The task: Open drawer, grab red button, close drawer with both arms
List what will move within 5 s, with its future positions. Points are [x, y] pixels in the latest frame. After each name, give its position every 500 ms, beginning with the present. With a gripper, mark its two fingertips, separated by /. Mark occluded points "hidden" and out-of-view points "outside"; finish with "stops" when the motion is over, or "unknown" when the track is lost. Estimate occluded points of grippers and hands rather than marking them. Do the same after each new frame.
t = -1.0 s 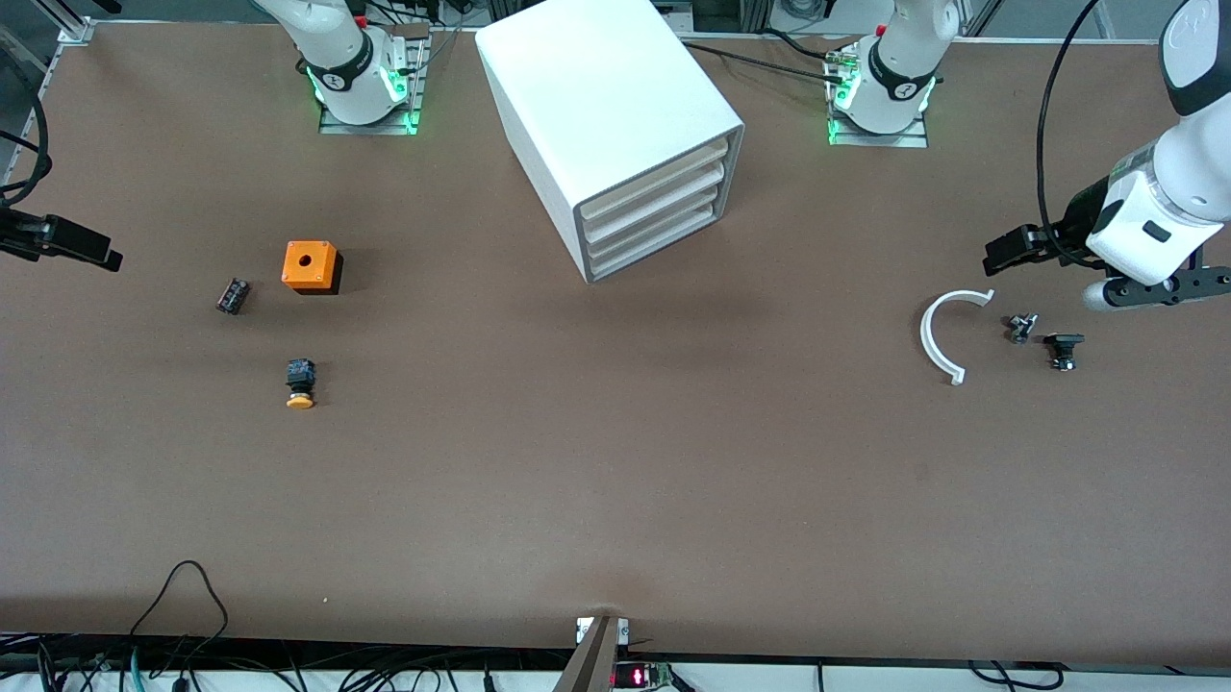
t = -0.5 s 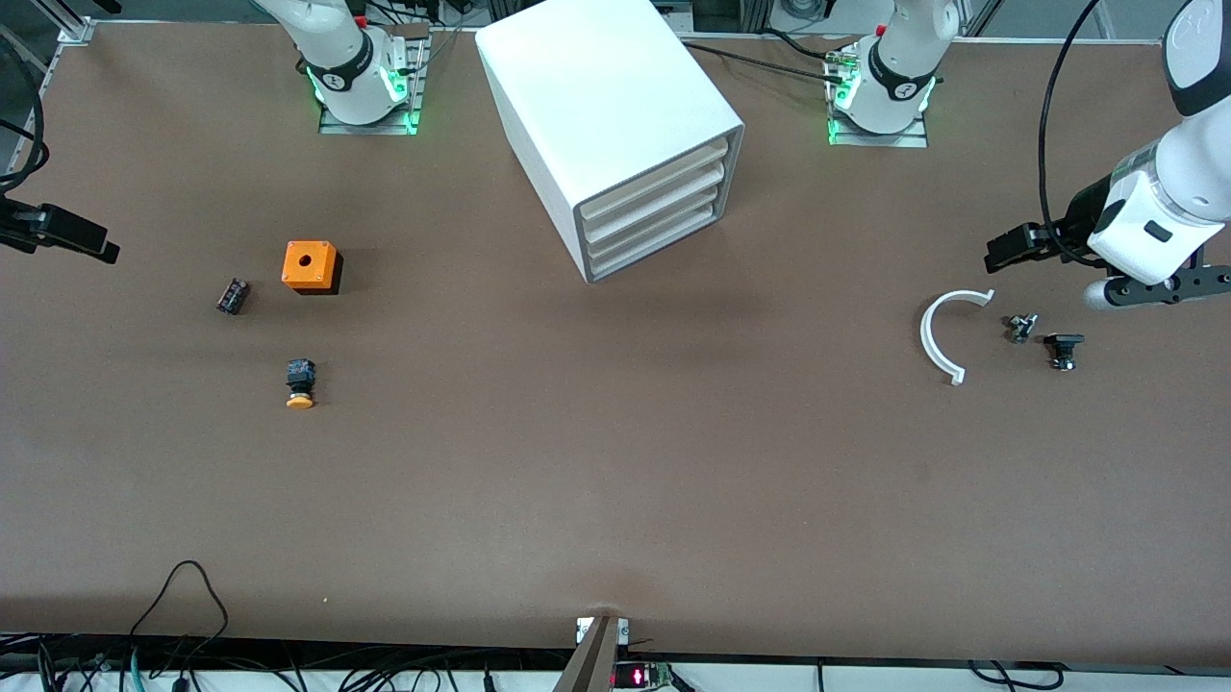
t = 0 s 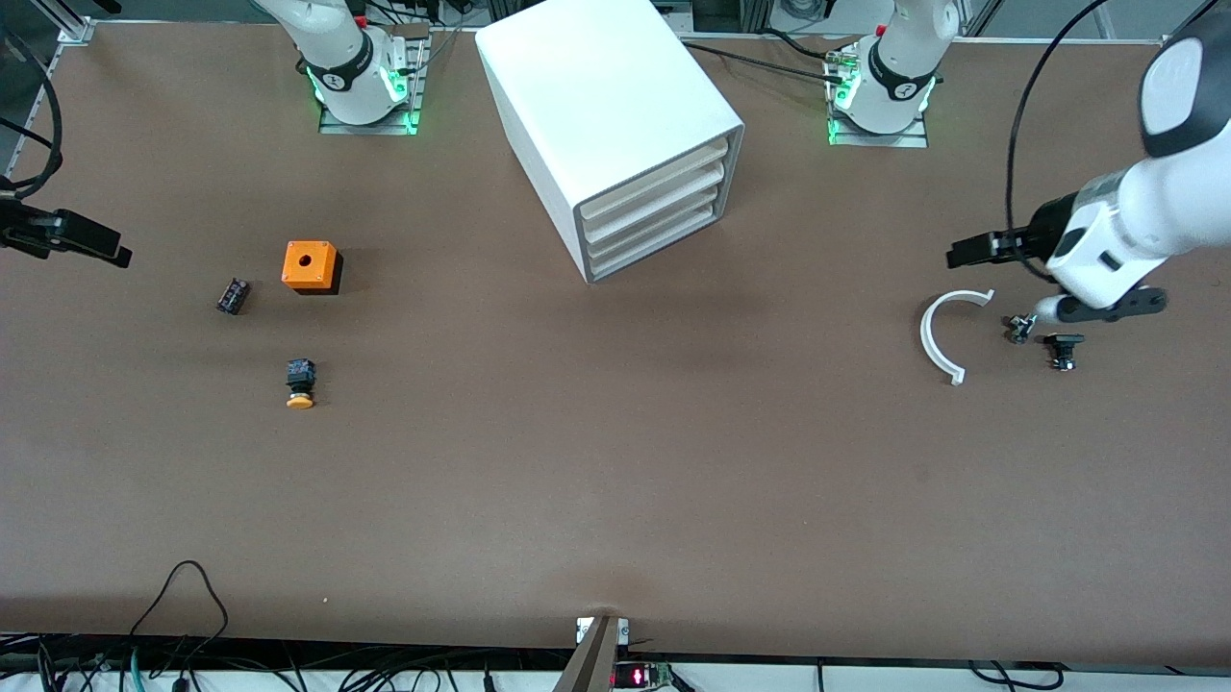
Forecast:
white drawer: [627, 148] [627, 148] [627, 148] [627, 148] [645, 177] [680, 237] stops
robot's left gripper: [946, 261]/[1007, 255] [790, 253]/[834, 253] [688, 219]/[723, 224] [672, 187]/[705, 196] [678, 191]/[691, 198] [737, 267]/[743, 270] [791, 299]/[824, 321] [935, 292]/[994, 321] [1025, 244]/[1101, 251] [1024, 251]/[1099, 256] [1025, 255]/[1099, 258]
robot's right gripper: [53, 252]/[126, 261] [62, 254]/[135, 262] [149, 278]/[220, 273] [352, 311]/[416, 285] [448, 330]/[502, 286] [525, 335]/[562, 280] [579, 319]/[594, 259] [646, 291]/[647, 235] [650, 296]/[645, 244] [667, 291]/[659, 241] [662, 287]/[656, 258]

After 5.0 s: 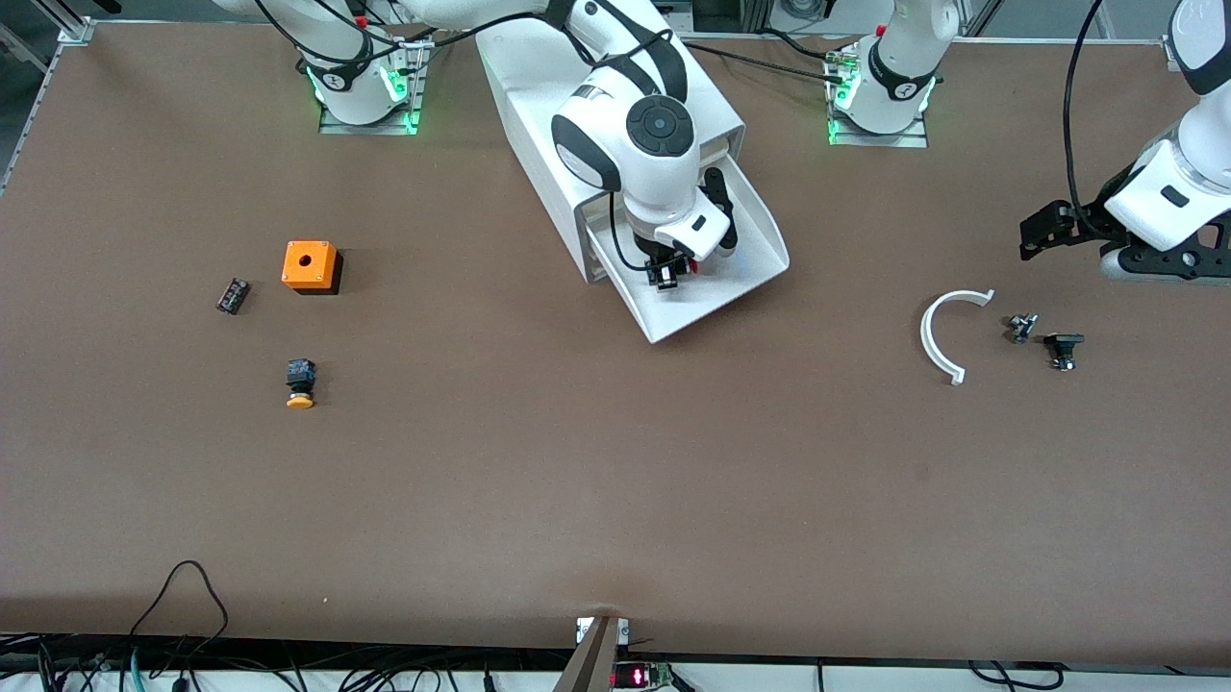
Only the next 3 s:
white drawer: [685, 244] [685, 244] [685, 244] [685, 244] [677, 231] [636, 163] [628, 150]
red push button: [671, 261] [673, 275] [613, 326] [464, 388] [360, 393] stops
robot's left gripper: [1025, 255]/[1098, 258] [1020, 257]/[1092, 258] [966, 282]/[1033, 280] [838, 341]/[892, 331] [722, 313]/[769, 299] [661, 234]/[709, 227] [667, 213]/[715, 205]
robot's right gripper: [661, 288]/[656, 259] [661, 287]/[658, 265] [602, 340]/[613, 317] [424, 387]/[450, 378] [341, 400]/[364, 398] [333, 395]/[374, 393] [276, 363]/[340, 364]

